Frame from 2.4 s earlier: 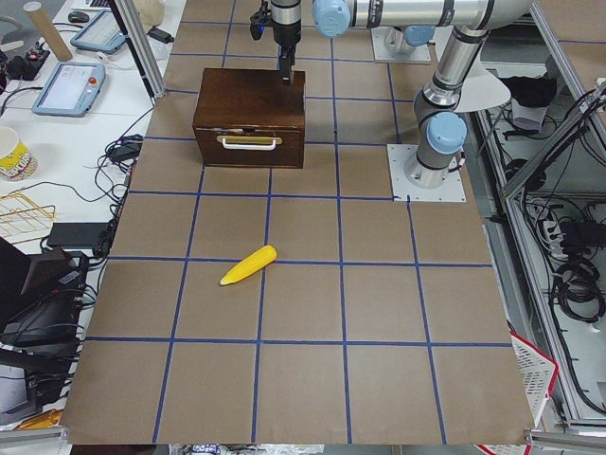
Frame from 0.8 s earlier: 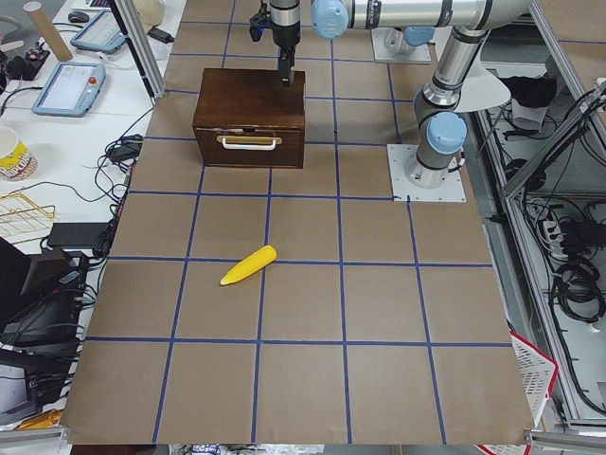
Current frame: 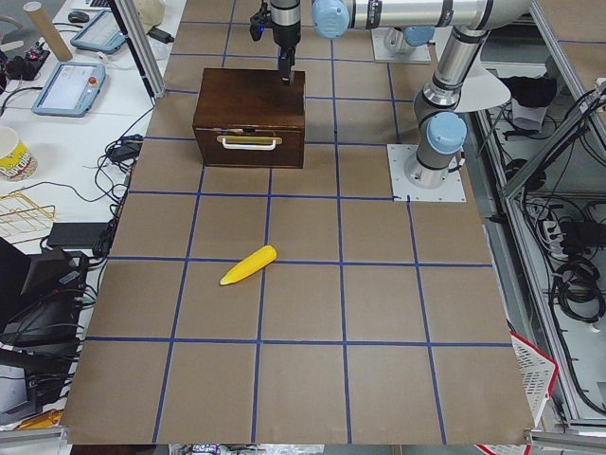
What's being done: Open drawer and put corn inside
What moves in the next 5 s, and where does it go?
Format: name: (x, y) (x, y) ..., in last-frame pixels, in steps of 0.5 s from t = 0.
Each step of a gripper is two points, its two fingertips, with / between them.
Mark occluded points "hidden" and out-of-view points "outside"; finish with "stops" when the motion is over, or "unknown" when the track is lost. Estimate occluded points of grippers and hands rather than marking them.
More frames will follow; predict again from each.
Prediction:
robot's left gripper: (287, 86)/(291, 67) (280, 87)/(284, 68) (270, 108)/(270, 85) (258, 143)/(263, 118) (245, 163)/(253, 139) (241, 169)/(250, 145) (242, 170)/(250, 146) (244, 169)/(249, 144) (245, 171)/(250, 146) stops

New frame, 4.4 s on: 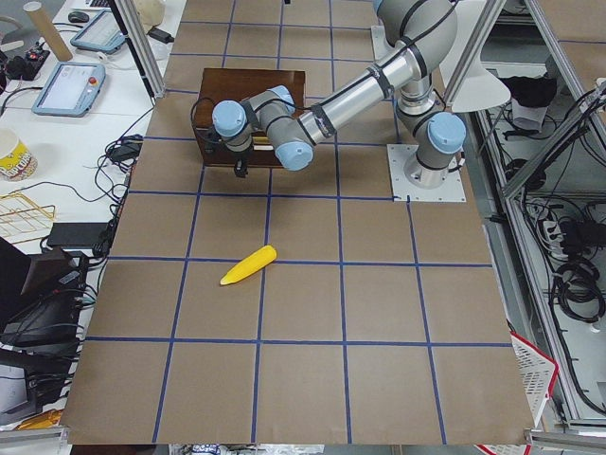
wooden drawer with white handle: (249, 136) (249, 136) (249, 138) (249, 141) (248, 145) (248, 147) (248, 148) (248, 149) (248, 150) stops
robot's left gripper: (245, 172)/(250, 147) (245, 174)/(249, 149) (244, 179)/(248, 154) (244, 184)/(248, 158) (246, 190)/(249, 164) (244, 194)/(247, 168) (242, 195)/(247, 169) (242, 196)/(247, 171) (242, 197)/(247, 171) (241, 199)/(246, 173) (239, 203)/(245, 177)

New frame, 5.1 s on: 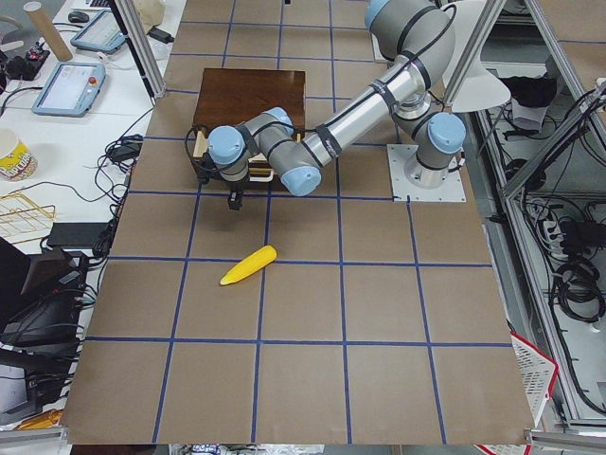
yellow corn cob: (249, 264) (249, 264) (249, 264) (249, 264) (249, 264) (249, 264) (249, 264) (249, 264) (241, 250) (231, 232) (224, 212)
robot's left gripper: (239, 204)/(245, 178) (240, 207)/(245, 180) (235, 212)/(238, 185) (238, 239)/(231, 213) (240, 260)/(229, 235) (252, 269)/(238, 247) (259, 269)/(243, 249) (260, 270)/(245, 251) (256, 265)/(250, 256) (243, 249)/(239, 243) (229, 210)/(226, 204)

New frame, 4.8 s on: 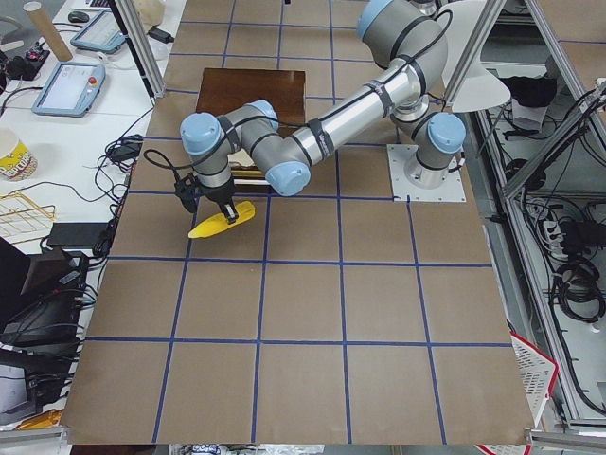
yellow corn cob: (223, 220) (224, 194) (225, 168) (225, 142) (229, 145) (232, 149) (233, 155) stops
robot's left gripper: (232, 223)/(228, 217) (226, 184)/(225, 177) (225, 146)/(226, 140) (231, 145)/(232, 139) (236, 151)/(237, 145) (237, 151)/(238, 144) (233, 152)/(236, 130) (231, 136)/(236, 115) (238, 101)/(245, 81) (257, 84)/(260, 65) (267, 82)/(270, 63)

